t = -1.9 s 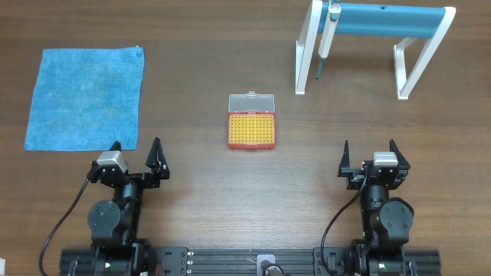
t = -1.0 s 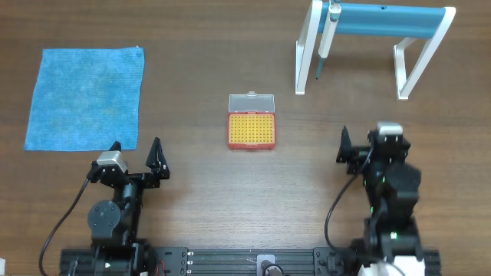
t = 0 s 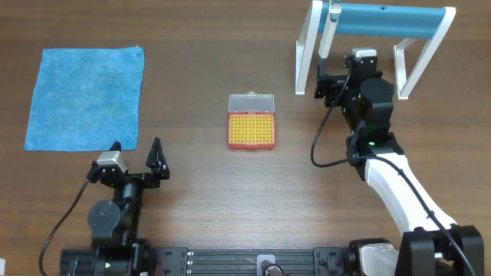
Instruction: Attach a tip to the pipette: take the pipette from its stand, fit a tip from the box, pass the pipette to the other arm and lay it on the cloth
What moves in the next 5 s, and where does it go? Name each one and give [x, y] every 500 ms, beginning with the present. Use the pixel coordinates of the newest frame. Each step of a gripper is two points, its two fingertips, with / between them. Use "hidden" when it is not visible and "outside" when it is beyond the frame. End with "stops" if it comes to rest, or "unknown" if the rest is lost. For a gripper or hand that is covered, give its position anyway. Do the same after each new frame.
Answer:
white and blue pipette: [328, 36] [328, 36] [328, 36] [328, 36] [328, 36] [328, 36] [328, 36] [332, 36] [336, 36] [341, 35] [341, 34]
robot's right gripper: [321, 62]/[357, 60] [316, 55]/[351, 53] [317, 49]/[353, 48] [316, 43]/[352, 41] [320, 41]/[356, 42] [320, 41]/[356, 42] [319, 42]/[355, 43] [319, 34]/[355, 35] [321, 35]/[352, 35] [335, 36]/[338, 36] [336, 40]/[339, 40]

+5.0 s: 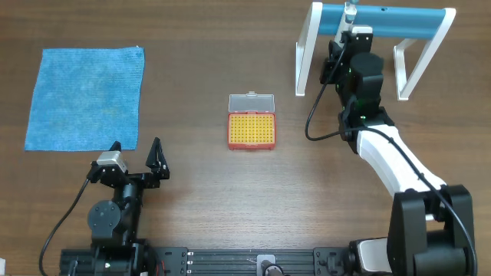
white and blue pipette: [341, 34] [347, 33] [290, 59] [254, 78] [253, 90] [253, 96] stops
robot's right gripper: [336, 40]/[339, 40] [338, 37]/[342, 37] [266, 61]/[269, 58] [246, 84]/[249, 82] [243, 102]/[246, 99] [247, 102]/[249, 99] [247, 103]/[249, 101] [245, 105]/[247, 103] stops

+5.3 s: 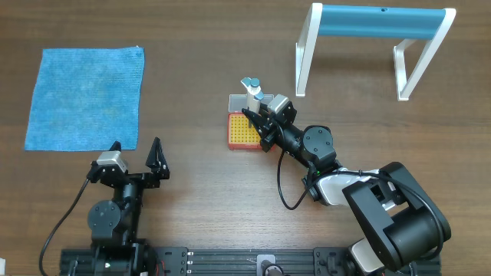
white and blue pipette: [252, 99] [251, 98] [252, 99] [255, 98] [262, 99] [269, 109] [270, 117] [269, 125] [265, 131] [260, 138] [252, 138]
yellow pipette tip: [249, 128] [249, 128] [249, 128] [250, 126] [259, 135] [270, 159] [264, 175] [258, 190] [255, 200] [252, 209] [248, 211]
robot's left gripper: [120, 142]/[156, 138] [120, 142]/[156, 138] [120, 142]/[156, 138] [120, 142]/[156, 138] [120, 142]/[156, 138] [120, 142]/[156, 138] [120, 142]/[156, 138] [174, 151]/[178, 146] [192, 138]/[185, 135] [250, 115]/[247, 121] [269, 128]/[266, 136]
robot's right gripper: [245, 108]/[248, 106] [245, 108]/[247, 105] [245, 108]/[247, 105] [246, 103]/[249, 100] [253, 106]/[256, 103] [260, 129]/[263, 127] [259, 133]/[262, 130] [258, 135]/[261, 134] [252, 144]/[254, 143] [249, 149]/[251, 148] [246, 157]/[247, 156]

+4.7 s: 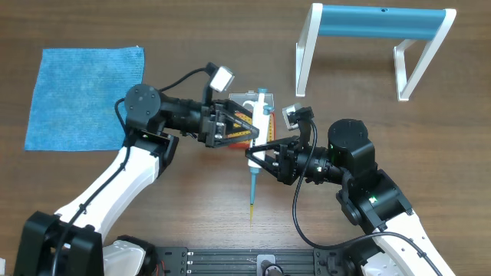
white and blue pipette: [259, 140] [248, 137] [237, 134] [201, 138] [108, 107] [74, 80] [76, 86] [77, 87] [80, 92] [81, 95] [80, 96]
yellow pipette tip: [251, 213] [246, 210] [241, 207] [221, 205] [136, 171] hidden hidden hidden hidden hidden hidden
robot's left gripper: [266, 124]/[261, 134] [273, 132]/[269, 139] [275, 137]/[274, 138] [209, 105]/[210, 102] [104, 95]/[110, 92] [67, 56]/[74, 55] [74, 71]/[80, 70] [76, 73]/[82, 73] [82, 82]/[88, 81] [68, 84]/[102, 81] [76, 71]/[111, 66]
robot's right gripper: [248, 153]/[250, 151] [244, 161]/[246, 160] [239, 167]/[251, 158] [263, 154]/[275, 148] [266, 148]/[280, 141] [265, 140]/[280, 142] [265, 136]/[281, 139] [266, 135]/[282, 139] [266, 135]/[282, 139] [266, 135]/[282, 139] [270, 130]/[288, 132]

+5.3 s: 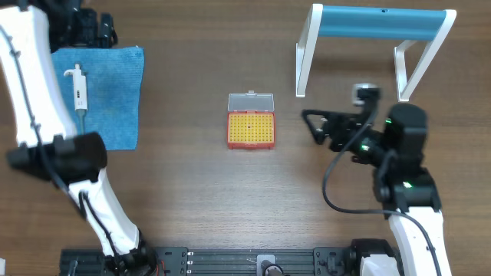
robot's left gripper: [70, 39]/[112, 37] [50, 100]/[113, 105] [95, 214]/[146, 217] [97, 213]/[147, 216] [72, 161]/[131, 168] [109, 128]/[155, 134] [124, 138]/[165, 142] stops
robot's right gripper: [304, 111]/[324, 113] [351, 163]/[386, 161] [346, 185]/[384, 181] [344, 188]/[382, 185] [344, 188]/[382, 185] [344, 187]/[381, 184] [344, 187]/[381, 184] [344, 187]/[381, 184] [354, 151]/[398, 142] [340, 144]/[376, 140] [340, 145]/[376, 141]

